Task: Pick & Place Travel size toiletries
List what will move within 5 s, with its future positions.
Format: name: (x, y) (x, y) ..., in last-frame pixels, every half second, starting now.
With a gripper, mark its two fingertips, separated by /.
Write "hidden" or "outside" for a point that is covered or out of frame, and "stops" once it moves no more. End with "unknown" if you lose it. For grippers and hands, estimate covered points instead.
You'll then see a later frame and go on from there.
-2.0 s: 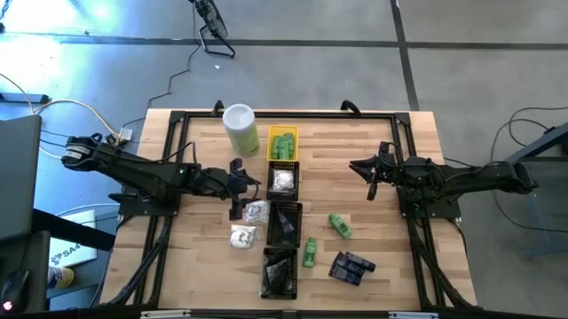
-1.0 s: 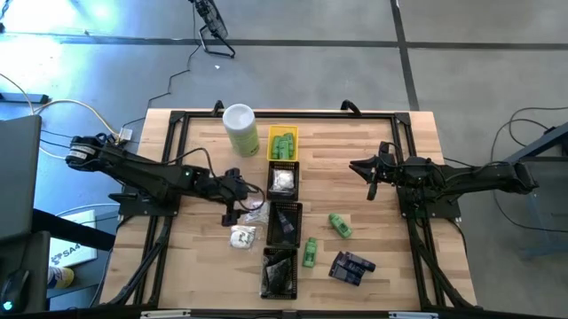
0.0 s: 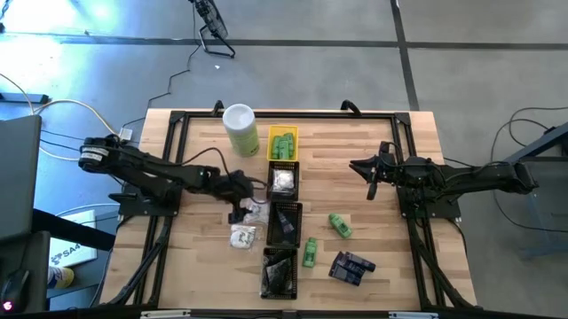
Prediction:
robot's left gripper: (253, 194)/(253, 212) (251, 190)/(250, 207) (250, 192)/(249, 208) (254, 191)/(253, 207) (254, 191)/(252, 207) (253, 192)/(251, 208) (250, 192)/(249, 208) (252, 194)/(251, 209) (251, 197)/(251, 207) (250, 204)/(249, 209) (249, 207)/(249, 207)

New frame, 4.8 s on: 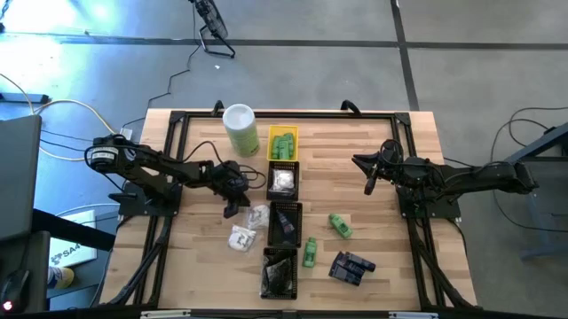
clear bag of white toiletries: (257, 216) (258, 217) (257, 216) (254, 206) (257, 191) (273, 178) (282, 178) stops
robot's left gripper: (249, 206)/(249, 208) (249, 207)/(249, 207) (253, 204)/(253, 204) (245, 192)/(245, 192) (253, 180)/(253, 180) (264, 167)/(264, 167) (277, 168)/(277, 168) (283, 170)/(283, 170) (281, 165)/(281, 165) stops

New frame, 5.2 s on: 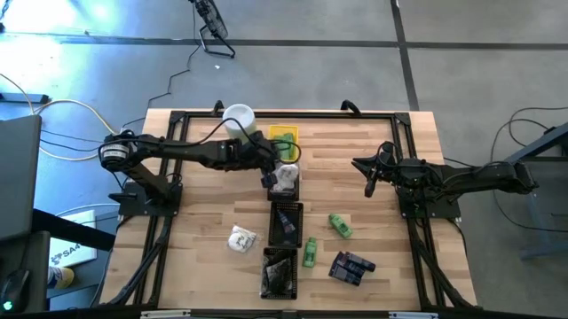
robot's left gripper: (279, 156)/(280, 161) (286, 142)/(289, 147) (289, 152)/(290, 157) (288, 161)/(289, 167) (289, 169)/(289, 175) (288, 184)/(288, 190) (287, 191)/(287, 197) (285, 201)/(285, 207) (285, 205)/(285, 211) (285, 205)/(285, 211) (282, 213)/(281, 219)

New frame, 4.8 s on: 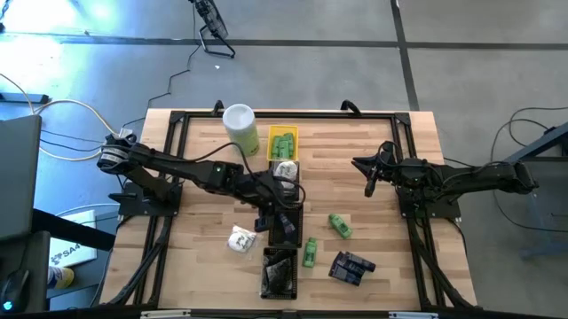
robot's left gripper: (285, 205)/(285, 211) (283, 213)/(283, 219) (287, 212)/(286, 218) (271, 211)/(272, 216) (250, 224)/(251, 230) (236, 220)/(237, 226) (227, 227)/(230, 231) (222, 231)/(225, 233) (221, 231)/(225, 233) (219, 232)/(227, 236) (222, 235)/(232, 238)

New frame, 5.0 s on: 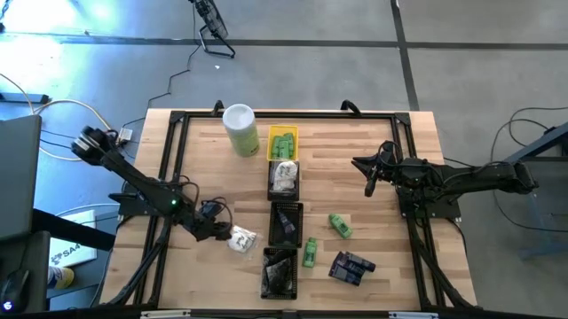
clear bag of white toiletries: (241, 239) (242, 240) (243, 242) (244, 245) (248, 242) (253, 231) (261, 209) (269, 187) (271, 183) (276, 178) (280, 177)
robot's left gripper: (222, 235)/(232, 238) (229, 240)/(238, 243) (232, 242)/(236, 243) (236, 247)/(237, 247) (240, 244)/(240, 244) (248, 233)/(248, 233) (256, 210)/(256, 211) (264, 189)/(264, 189) (265, 185)/(265, 185) (271, 180)/(271, 180) (273, 177)/(274, 177)

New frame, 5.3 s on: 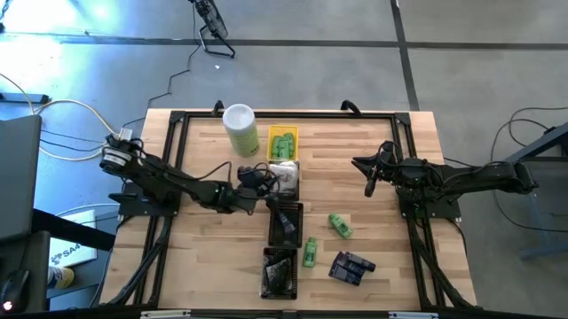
robot's left gripper: (278, 177)/(278, 177) (279, 178)/(280, 178) (279, 181)/(279, 181) (279, 181)/(282, 184) (279, 174)/(283, 178) (280, 175)/(284, 180) (287, 193)/(287, 193) (283, 202)/(283, 204) (284, 201)/(284, 202) (264, 196)/(264, 198) (246, 194)/(246, 196)
robot's right gripper: (351, 161)/(353, 159) (350, 162)/(351, 160) (349, 164)/(350, 162) (348, 164)/(349, 162) (348, 164)/(349, 162) (348, 164)/(349, 162) (348, 164)/(349, 161) (348, 163)/(349, 161) (347, 164)/(348, 162) (345, 170)/(345, 168) (345, 170)/(345, 168)

